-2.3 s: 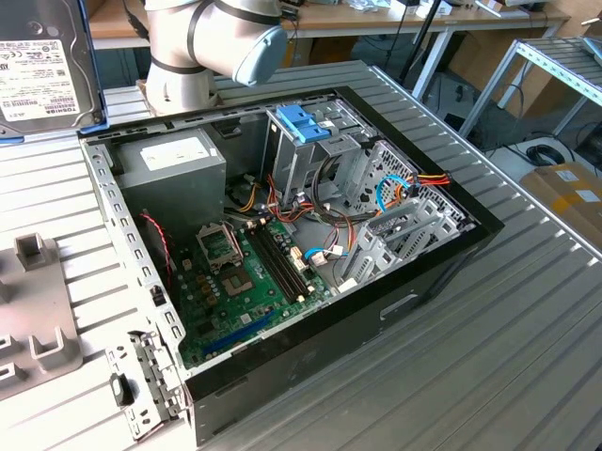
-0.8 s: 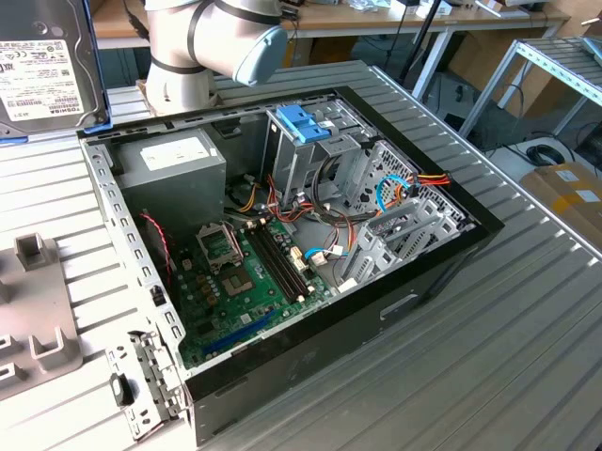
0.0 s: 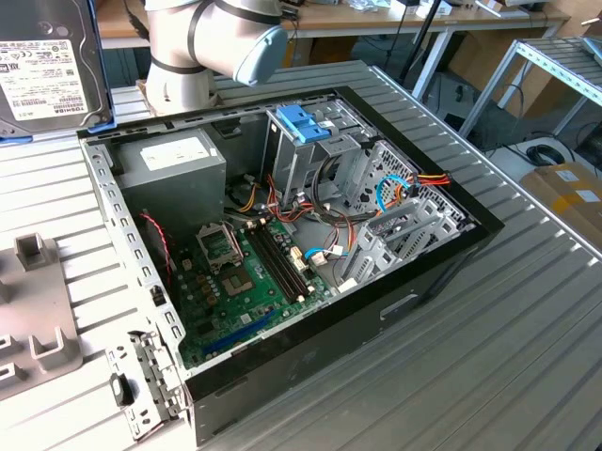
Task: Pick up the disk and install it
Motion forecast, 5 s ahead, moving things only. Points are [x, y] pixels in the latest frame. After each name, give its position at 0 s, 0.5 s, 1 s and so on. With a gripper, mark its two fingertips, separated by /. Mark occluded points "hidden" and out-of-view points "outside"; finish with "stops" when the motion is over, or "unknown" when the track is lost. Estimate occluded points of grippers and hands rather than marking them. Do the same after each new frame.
hard disk in blue caddy: [28, 53] [30, 52] [32, 52] [34, 52] [36, 52] [39, 52] [41, 52] [43, 52] [45, 52] stops

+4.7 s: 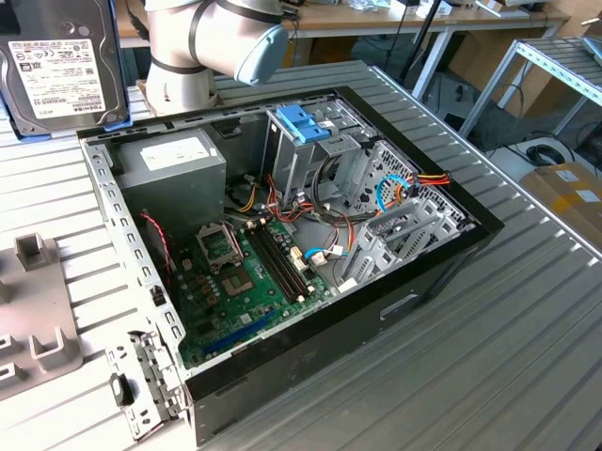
hard disk in blue caddy: [48, 52] [50, 52] [53, 52] [55, 51] [57, 51] [60, 51] [62, 51] [65, 51] [68, 51] stops
robot gripper: [5, 33]/[8, 22] [7, 33]/[11, 22] [11, 33]/[14, 22] [13, 33]/[17, 22] [16, 33]/[20, 22] [18, 33]/[22, 22] [22, 33]/[25, 22] [25, 33]/[28, 22] [29, 33]/[31, 21] stops

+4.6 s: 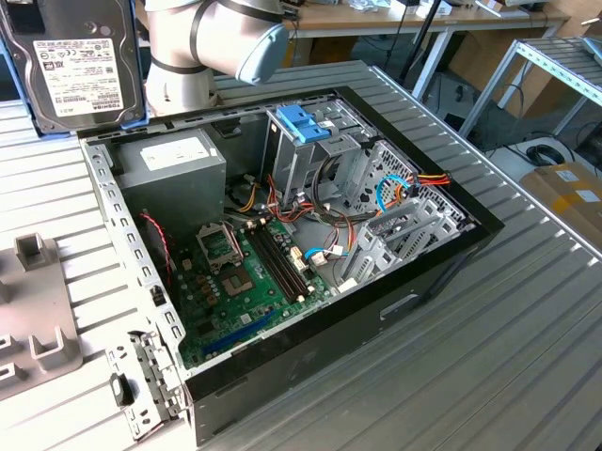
hard disk in blue caddy: [71, 51] [72, 51] [74, 51] [76, 50] [78, 50] [80, 50] [81, 50] [83, 50] [86, 50] [89, 50] [92, 50]
robot gripper: [31, 32]/[34, 21] [33, 32]/[36, 21] [36, 32]/[38, 21] [38, 32]/[40, 21] [40, 32]/[42, 21] [41, 32]/[43, 21] [44, 32]/[46, 21] [46, 32]/[48, 21] [49, 32]/[51, 21] [53, 32]/[54, 21] [57, 32]/[58, 21]

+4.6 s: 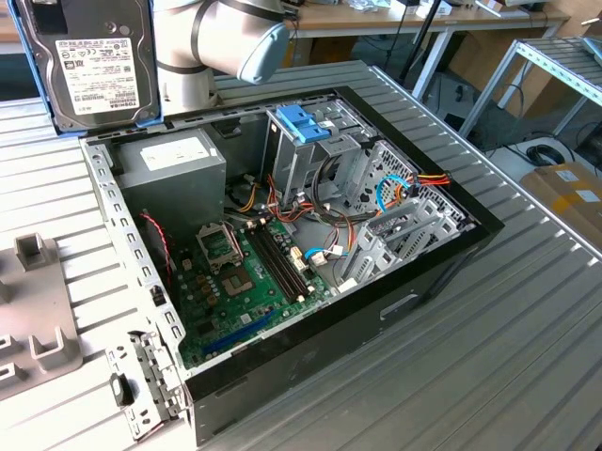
hard disk in blue caddy: [89, 50] [93, 49] [96, 49] [99, 49] [103, 49] [106, 49] [109, 49] [112, 49] [115, 49] [118, 48] [121, 48]
robot gripper: [54, 32]/[55, 21] [57, 32]/[58, 21] [61, 32]/[62, 21] [65, 32]/[66, 21] [69, 32]/[70, 21] [73, 32]/[73, 21] [76, 32]/[76, 20] [80, 31]/[80, 20] [83, 31]/[83, 20] [87, 31]/[86, 20] [91, 31]/[90, 20]

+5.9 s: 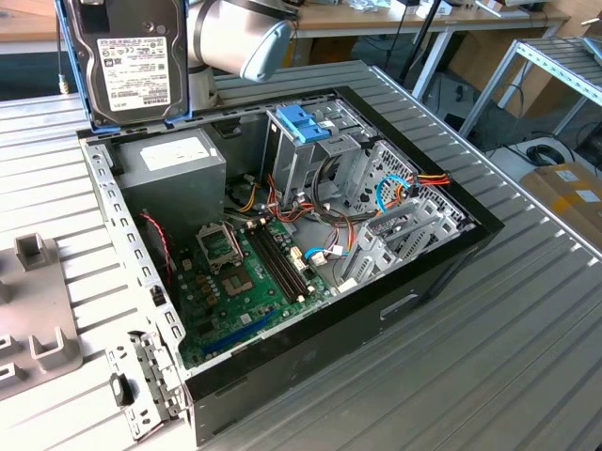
hard disk in blue caddy: [126, 48] [129, 48] [132, 48] [134, 48] [135, 49] [136, 49] [136, 50] stops
robot gripper: [97, 31]/[96, 20] [100, 31]/[99, 20] [103, 31]/[102, 20] [106, 31]/[104, 20] [107, 33]/[105, 21] [108, 34]/[106, 22] [108, 34]/[106, 23] stops

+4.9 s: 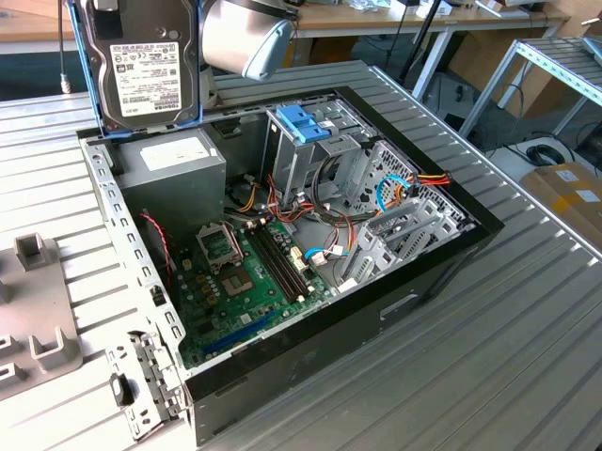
hard disk in blue caddy: [138, 54] [139, 54] [140, 55] [140, 56] [141, 57] [142, 59] [143, 61] [145, 62] [146, 64] [147, 67] [149, 69]
robot gripper: [110, 38]/[108, 26] [111, 38]/[109, 27] [111, 39]/[109, 28] [112, 40]/[110, 29] [113, 41]/[111, 30] [113, 43]/[112, 32] [114, 45]/[112, 34] [115, 47]/[114, 35] [117, 49]/[115, 38] [118, 52]/[116, 40] [119, 54]/[117, 43]

